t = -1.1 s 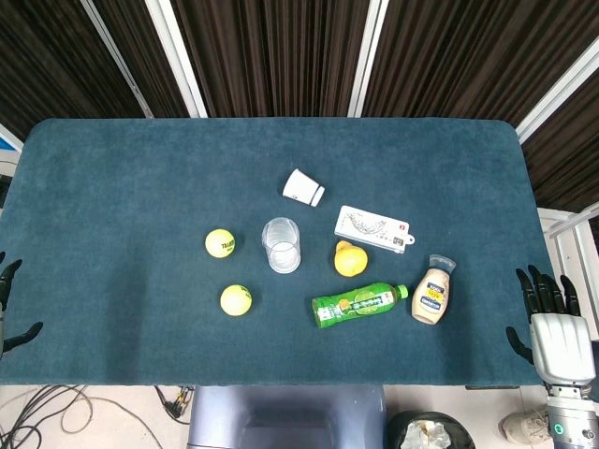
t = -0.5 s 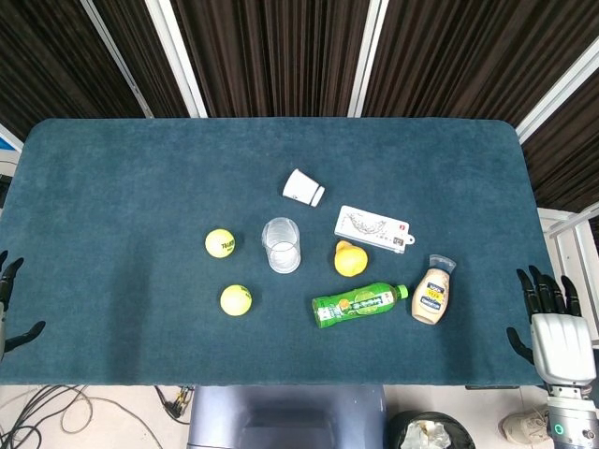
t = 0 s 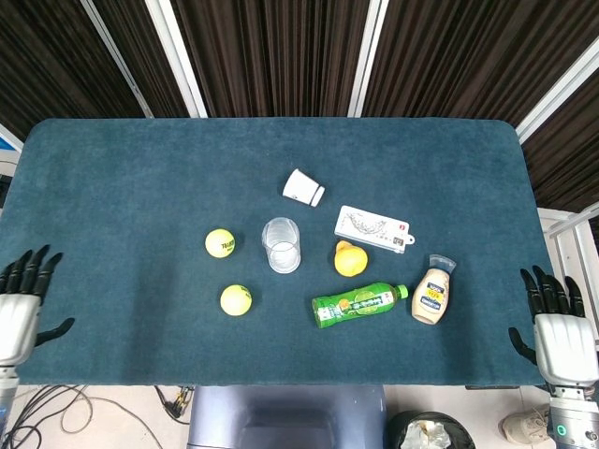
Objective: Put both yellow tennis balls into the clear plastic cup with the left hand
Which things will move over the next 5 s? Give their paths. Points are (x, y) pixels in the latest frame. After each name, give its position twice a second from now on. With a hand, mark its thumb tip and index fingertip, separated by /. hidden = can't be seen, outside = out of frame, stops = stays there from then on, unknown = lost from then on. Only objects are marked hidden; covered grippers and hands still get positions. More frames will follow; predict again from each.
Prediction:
yellow tennis ball: (236, 300) (236, 300) (236, 300) (236, 300) (235, 301) (235, 294) (242, 253) (258, 231) (274, 223) (278, 234) (280, 253)
left robot hand: (73, 320)/(62, 254) (162, 317)/(181, 257) (209, 322)/(242, 270) (224, 328)/(261, 281) (226, 327)/(259, 286) (231, 312)/(254, 282) (236, 272)/(259, 238) (253, 250)/(277, 216) (270, 242)/(294, 207) (273, 244)/(298, 210) (262, 240)/(289, 199)
right robot hand: (512, 328)/(522, 270) (513, 329)/(524, 270) (515, 328)/(526, 270) (518, 328)/(531, 269) (519, 328)/(531, 269) (519, 328)/(532, 270) (519, 329)/(532, 270) (520, 329)/(533, 271) (524, 328)/(538, 269) stops

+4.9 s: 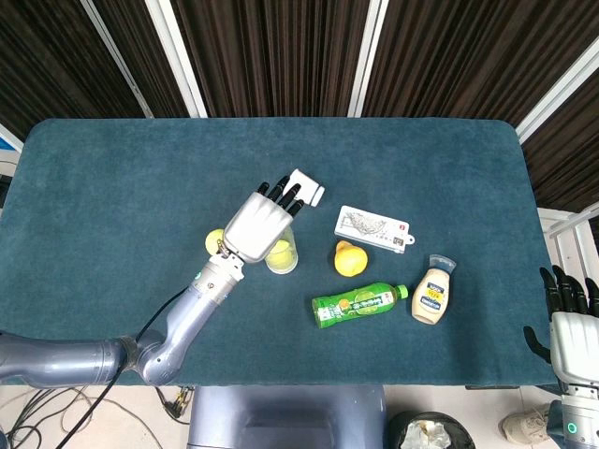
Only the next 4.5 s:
yellow tennis ball with black lettering: (220, 243) (220, 243) (220, 243) (220, 243) (220, 244) (221, 243) (238, 232) (264, 224) (272, 234) (275, 242)
left robot hand: (273, 241)/(302, 202) (216, 235)/(238, 188) (201, 254)/(221, 207) (205, 262)/(225, 217) (211, 263)/(231, 225) (218, 260)/(236, 227) (236, 249)/(251, 215) (260, 243)/(277, 204) (268, 251)/(285, 212) (268, 254)/(288, 209)
right robot hand: (527, 327)/(542, 268) (524, 327)/(539, 268) (526, 327)/(540, 268) (528, 326)/(544, 268) (528, 327)/(543, 268) (529, 326)/(545, 268) (530, 326)/(548, 267) (532, 325)/(552, 266) stops

